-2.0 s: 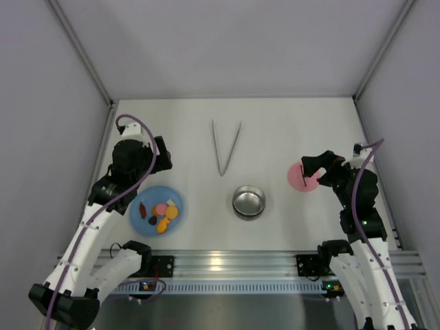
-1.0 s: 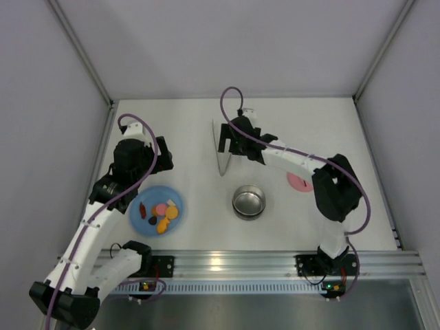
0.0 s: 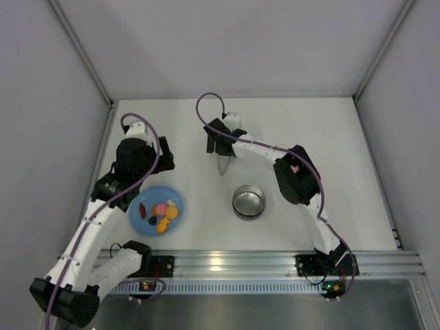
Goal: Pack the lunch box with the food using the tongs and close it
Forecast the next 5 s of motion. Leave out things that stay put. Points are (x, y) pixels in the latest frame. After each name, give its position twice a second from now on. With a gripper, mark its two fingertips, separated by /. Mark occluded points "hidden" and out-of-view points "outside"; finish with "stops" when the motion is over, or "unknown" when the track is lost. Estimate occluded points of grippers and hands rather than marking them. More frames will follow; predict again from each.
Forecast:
metal tongs: (225, 148) (225, 148) (225, 148) (230, 145) (237, 141) (234, 151) (214, 178) (199, 204) (193, 221) (189, 223) (187, 222)
robot's left gripper: (147, 159)/(172, 155) (147, 159)/(172, 155) (147, 159)/(172, 155) (148, 159)/(173, 155) (147, 159)/(173, 155) (148, 159)/(173, 156) (147, 159)/(172, 156) (128, 163)/(154, 155) (123, 165)/(148, 155) stops
robot's right gripper: (214, 149)/(235, 152) (215, 153)/(234, 154) (214, 153)/(231, 154) (228, 159)/(236, 158) (231, 151)/(240, 149) (236, 150)/(244, 149) (214, 180)/(222, 176) (196, 214)/(203, 209) (190, 236)/(196, 229) (185, 236)/(191, 229) (185, 231)/(193, 224)

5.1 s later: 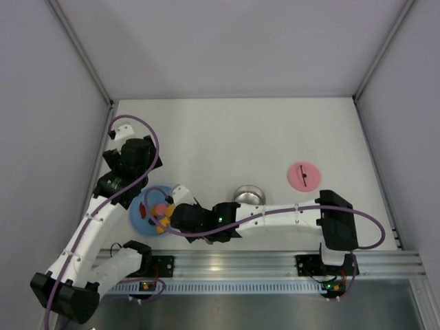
metal tongs: (187, 221) (186, 224) (188, 226) (192, 228) (193, 228) (194, 223) (188, 213) (184, 208) stops
robot's right gripper: (185, 231)/(193, 223) (186, 234)/(195, 226) (186, 235)/(194, 226) (191, 236)/(199, 228) (192, 236)/(197, 231) (192, 231)/(195, 228) (188, 221)/(194, 215) (186, 218)/(192, 212) (184, 219)/(190, 213) (185, 220)/(190, 215) (187, 216)/(190, 213)

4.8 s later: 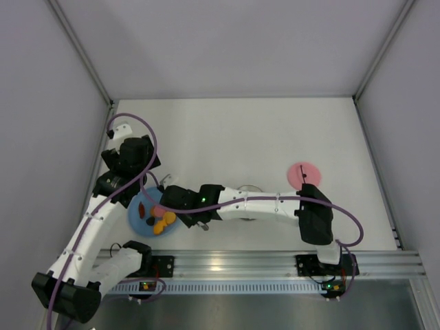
metal tongs: (182, 210) (186, 204) (207, 204) (249, 204) (267, 209) (262, 208) (227, 204) (186, 208) (176, 210) (172, 211) (172, 212)
cream rectangular food piece: hidden hidden (188, 188) (229, 183) (250, 188) hidden hidden hidden hidden hidden hidden
robot's right gripper: (186, 219)/(190, 215) (188, 210)/(191, 207) (207, 208)/(211, 205) (252, 208)/(256, 205) (264, 214)/(271, 211) (260, 213)/(268, 208) (220, 212)/(227, 206) (182, 216)/(190, 208) (175, 222)/(184, 213) (171, 221)/(180, 213) (173, 221)/(179, 215)

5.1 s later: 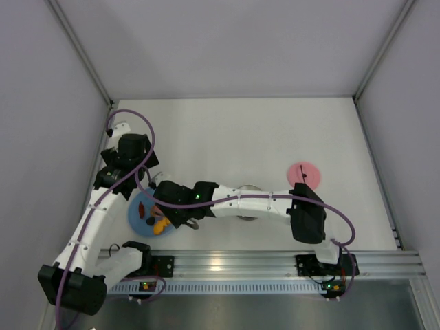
metal tongs: (173, 212) (178, 215) (179, 216) (178, 215) (177, 214) (177, 214) (179, 213) (190, 209) (224, 209) (266, 209) (269, 209)
pink round food slice: (159, 210) (160, 209) (161, 209) (161, 209) (161, 210) (161, 210) (162, 207) (172, 201) (205, 196) (246, 190) (245, 194)
robot's right gripper: (173, 221)/(179, 215) (177, 224)/(184, 217) (178, 224)/(185, 217) (178, 224)/(186, 216) (178, 224)/(186, 216) (178, 224)/(185, 218) (181, 221)/(186, 216) (186, 213)/(191, 208) (226, 210)/(232, 206) (263, 215)/(270, 211) (264, 215)/(274, 211)

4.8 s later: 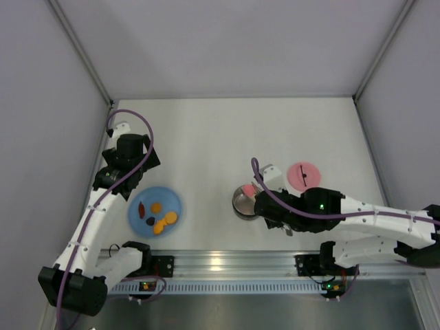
metal tongs: (269, 209) (269, 209) (229, 205) (191, 201) (175, 205) (169, 208) (167, 207) (166, 206) (166, 206) (167, 207) (175, 203)
pink round food slice: (248, 190) (241, 200) hidden hidden (241, 200) hidden hidden hidden hidden hidden (241, 200)
orange swirl cookie: (156, 208) (156, 208) (156, 208) (156, 208) (156, 208) (156, 208) (153, 205) (153, 204) (153, 204) (153, 203) (159, 198)
robot's left gripper: (126, 167)/(151, 157) (126, 167)/(151, 156) (116, 172)/(138, 156) (107, 180)/(124, 161) (102, 185)/(117, 163) (105, 186)/(119, 164) (106, 184)/(120, 163) stops
robot's right gripper: (265, 215)/(273, 211) (264, 216)/(274, 211) (231, 210)/(240, 202) (190, 207)/(197, 199) (175, 213)/(181, 205) (169, 216)/(175, 208) (168, 214)/(174, 206) (168, 212)/(174, 204) (168, 213)/(174, 205) (169, 213)/(173, 208) (177, 206)/(181, 201)

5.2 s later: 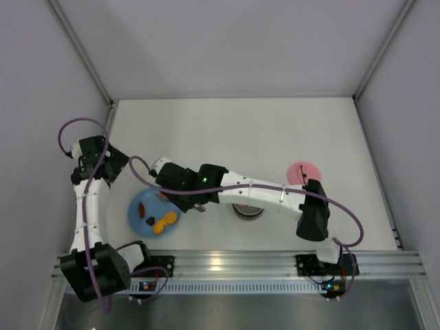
metal tongs: (178, 200) (211, 200) (260, 203) (268, 206) (254, 201) (218, 200) (193, 206) (189, 214) (187, 219) (185, 223) (182, 221)
orange swirl cookie: (163, 195) (194, 191) (243, 187) (252, 193) (249, 205) (248, 209) (248, 209) (248, 209) hidden hidden hidden
robot's right gripper: (180, 205)/(185, 199) (209, 202)/(214, 197) (264, 208)/(270, 205) (266, 213)/(276, 208) (259, 209)/(269, 203) (213, 206)/(221, 199) (190, 215)/(197, 207) (189, 222)/(195, 214) (188, 228)/(194, 220) (186, 230)/(192, 222) (183, 229)/(190, 219)

